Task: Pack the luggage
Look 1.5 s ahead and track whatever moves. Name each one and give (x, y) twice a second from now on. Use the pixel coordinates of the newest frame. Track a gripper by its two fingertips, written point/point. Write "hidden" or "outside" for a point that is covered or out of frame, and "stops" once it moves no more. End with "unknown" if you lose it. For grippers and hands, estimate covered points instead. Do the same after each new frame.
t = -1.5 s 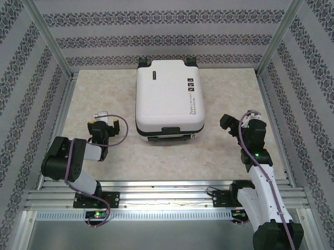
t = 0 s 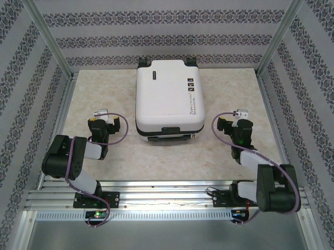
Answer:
robot's right gripper: (223, 118)/(241, 120) (216, 114)/(233, 114) stops

